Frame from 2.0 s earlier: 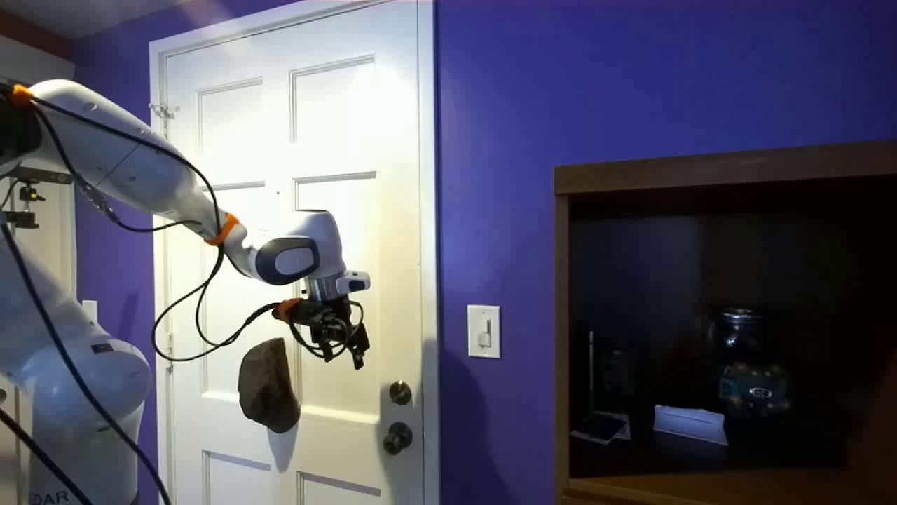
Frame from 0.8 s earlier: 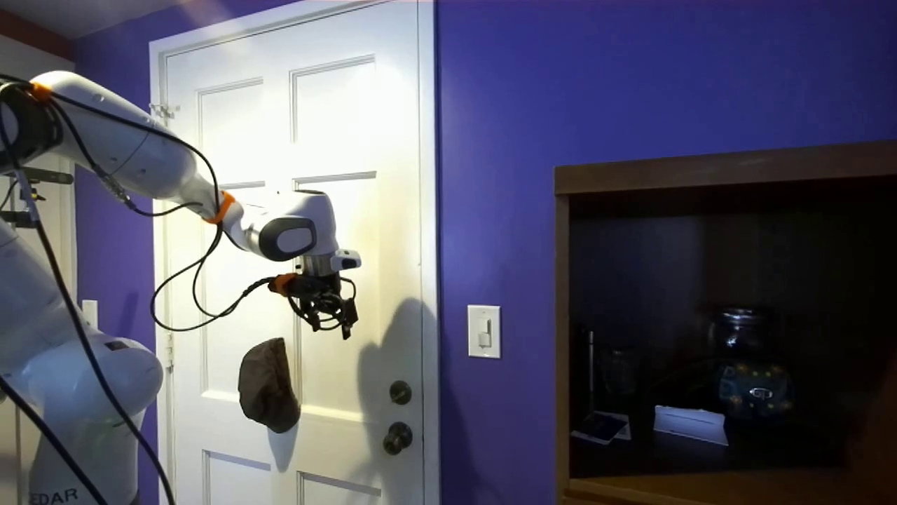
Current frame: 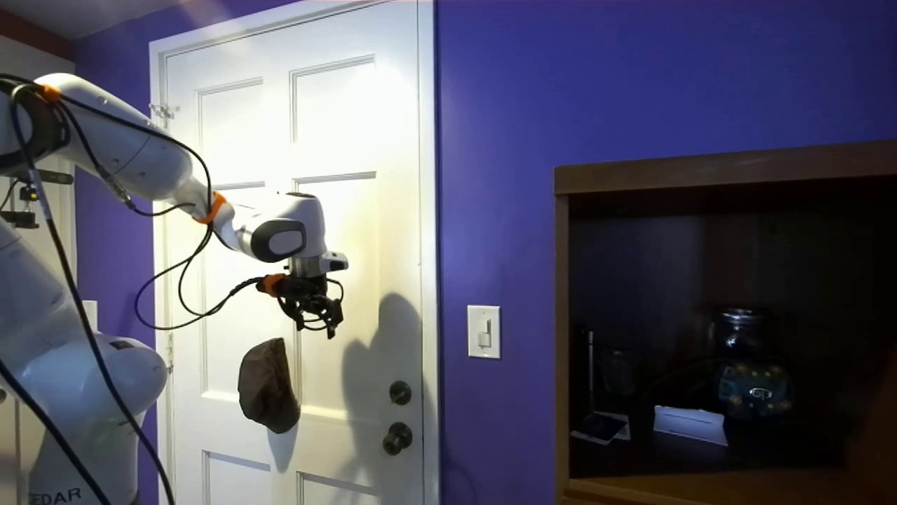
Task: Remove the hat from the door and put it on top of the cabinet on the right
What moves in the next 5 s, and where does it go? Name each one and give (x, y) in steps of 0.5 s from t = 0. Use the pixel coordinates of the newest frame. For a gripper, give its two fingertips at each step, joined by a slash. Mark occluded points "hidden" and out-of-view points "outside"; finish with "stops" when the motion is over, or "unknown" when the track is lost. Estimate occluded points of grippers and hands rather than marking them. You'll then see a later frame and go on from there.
gripper: (332, 336)/(304, 329) (287, 337)/(260, 327) (277, 343)/(249, 332) (277, 343)/(249, 332) (276, 343)/(249, 332) (265, 348)/(237, 339) (269, 340)/(241, 333) (266, 350)/(246, 345) (262, 352)/(253, 350) (270, 353)/(251, 349) (263, 353)/(260, 352)

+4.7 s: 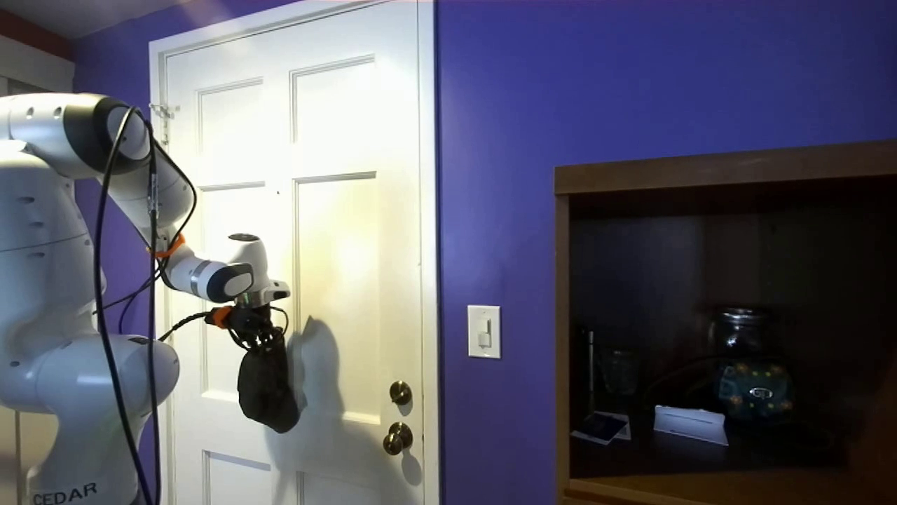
dark brown cap: (268, 386) (269, 386) (270, 377) (272, 367) (276, 353) (277, 350) (308, 327) (331, 308) (334, 297) (378, 258) (413, 238)
gripper: (267, 354)/(255, 352) (263, 352)/(261, 351) (265, 342)/(263, 341) (269, 329)/(268, 329) (273, 315)/(271, 315) (272, 312)/(270, 311) (301, 290)/(299, 290) (325, 265)/(324, 265) (329, 259)/(327, 259) (367, 215)/(366, 215) (403, 185)/(403, 186)

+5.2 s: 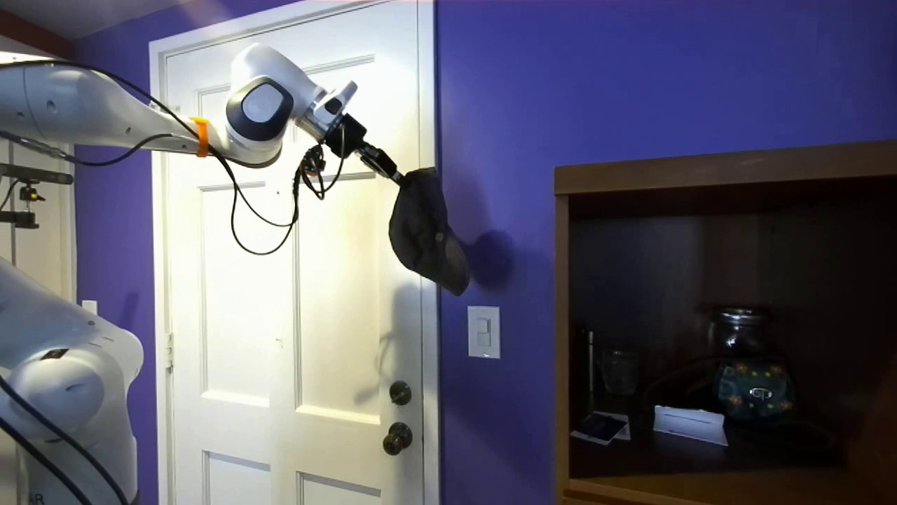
dark brown cap: (426, 231) (430, 229) (468, 211) (502, 185) (520, 163) (537, 144) (558, 121) (589, 106) (625, 105) (660, 103) (683, 108)
gripper: (408, 184)/(407, 184) (414, 183)/(414, 183) (457, 165)/(457, 164) (494, 129)/(494, 128) (517, 99)/(516, 98) (528, 91)/(528, 89) (570, 58)/(570, 56) (613, 53)/(613, 51) (654, 58)/(654, 56) (699, 40)/(698, 37) (704, 44)/(700, 29)

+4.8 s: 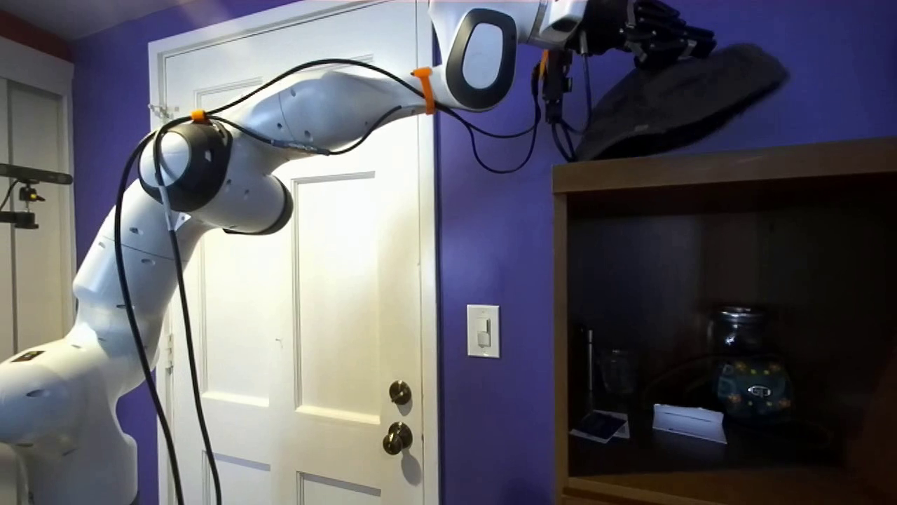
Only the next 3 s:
dark brown cap: (681, 102) (686, 117) (691, 130) stops
gripper: (708, 49)/(706, 42) (683, 40)/(680, 15) (594, 70)/(609, 53) (523, 94)/(543, 92) (517, 70)/(522, 83) (498, 56)/(500, 79) (466, 83)/(470, 105)

